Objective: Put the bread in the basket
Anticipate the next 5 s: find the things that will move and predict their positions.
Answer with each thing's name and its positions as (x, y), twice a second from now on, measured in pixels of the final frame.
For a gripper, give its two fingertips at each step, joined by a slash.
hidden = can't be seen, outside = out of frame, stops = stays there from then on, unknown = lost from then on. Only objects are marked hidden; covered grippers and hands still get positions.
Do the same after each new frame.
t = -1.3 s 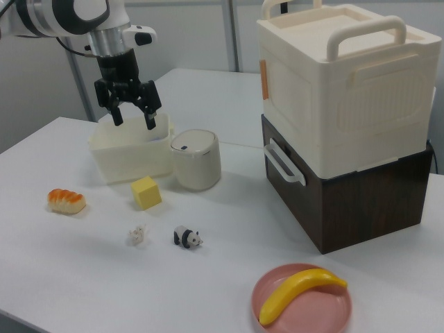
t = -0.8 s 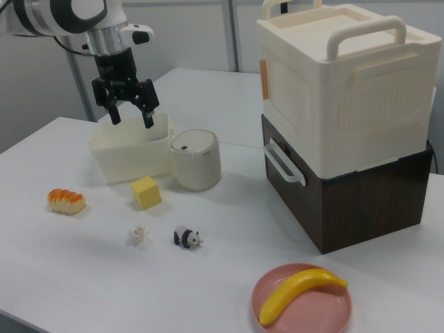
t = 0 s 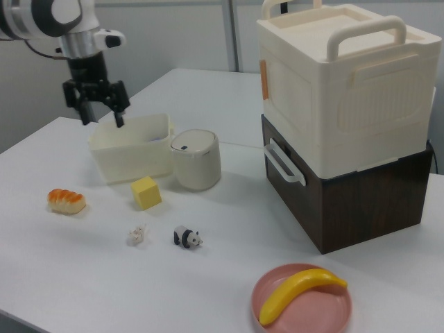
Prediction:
bread roll: (67, 201) (67, 201) (67, 201) (67, 201) (67, 201) (67, 201) (68, 201) (68, 174) (69, 146) (80, 122) (116, 112)
gripper: (121, 126)/(90, 124) (71, 133)/(37, 134) (67, 155)/(34, 158) (82, 179)/(50, 190) (89, 195)/(61, 210) (84, 192)/(60, 208) (81, 196)/(66, 208) (74, 196)/(70, 199) (55, 154)/(50, 157) (82, 125)/(76, 127) (130, 118)/(116, 121)

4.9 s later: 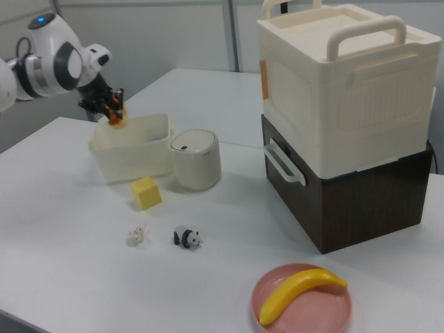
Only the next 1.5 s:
gripper: (122, 118)/(113, 119) (134, 110)/(111, 114) (141, 106)/(113, 110) (152, 119)/(123, 117)

